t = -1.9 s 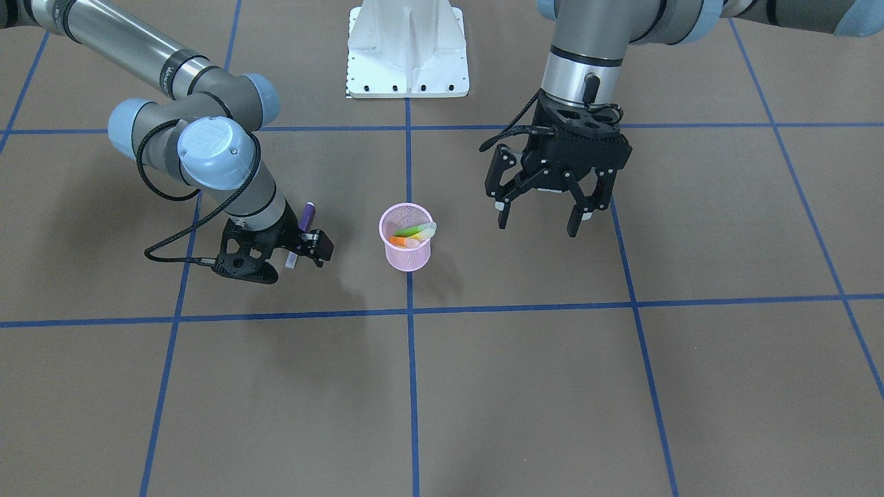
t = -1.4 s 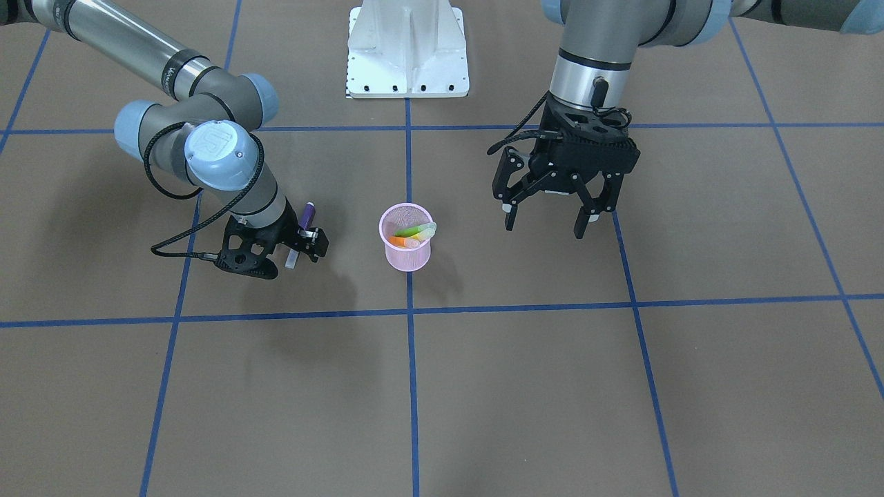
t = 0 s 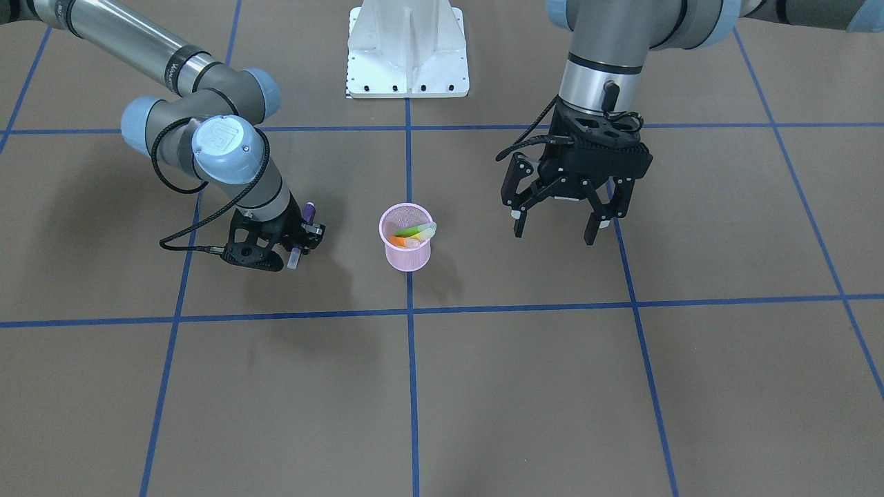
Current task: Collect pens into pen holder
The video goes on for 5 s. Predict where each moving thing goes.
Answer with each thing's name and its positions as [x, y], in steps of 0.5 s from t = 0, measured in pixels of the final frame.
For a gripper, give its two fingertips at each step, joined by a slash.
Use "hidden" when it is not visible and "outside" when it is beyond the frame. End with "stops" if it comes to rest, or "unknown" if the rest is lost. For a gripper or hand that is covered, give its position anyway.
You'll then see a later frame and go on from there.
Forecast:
purple pen: [301, 236] [301, 236] [300, 236] [299, 234] [297, 233] [307, 232] [336, 231] [365, 231] [377, 229] [388, 227] [395, 229]
robot's left gripper: [584, 243]/[519, 236] [584, 244]/[520, 236] [584, 243]/[519, 236] [583, 243]/[519, 236] [584, 244]/[519, 236] [588, 245]/[523, 237] [680, 256]/[614, 247] [794, 279]/[725, 268] [820, 290]/[750, 279] [823, 294]/[754, 285] [831, 299]/[762, 290]
robot's right gripper: [310, 252]/[296, 249] [312, 251]/[294, 248] [312, 250]/[294, 247] [309, 250]/[295, 248] [306, 249]/[298, 248] [303, 244]/[293, 242] [320, 242]/[309, 242] [370, 246]/[358, 247] [404, 231]/[392, 232] [396, 245]/[385, 246] [404, 234]/[393, 234]

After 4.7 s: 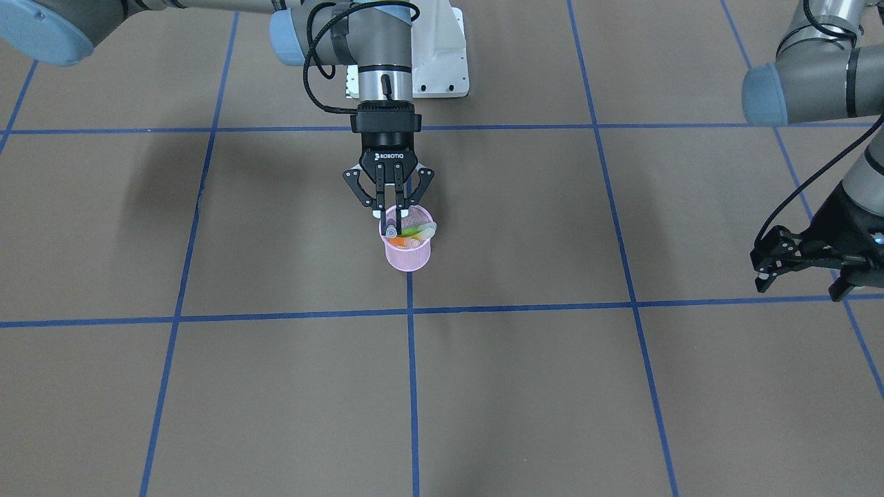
robot's left gripper: [828, 297]/[759, 288] [831, 299]/[762, 290] [836, 304]/[767, 294] outside/[833, 293] outside outside outside outside outside outside outside
robot's right gripper: [400, 240]/[389, 241] [405, 233]/[395, 233] [427, 220]/[386, 223] [379, 216]/[318, 223] [205, 221]/[131, 234] outside outside outside outside outside outside

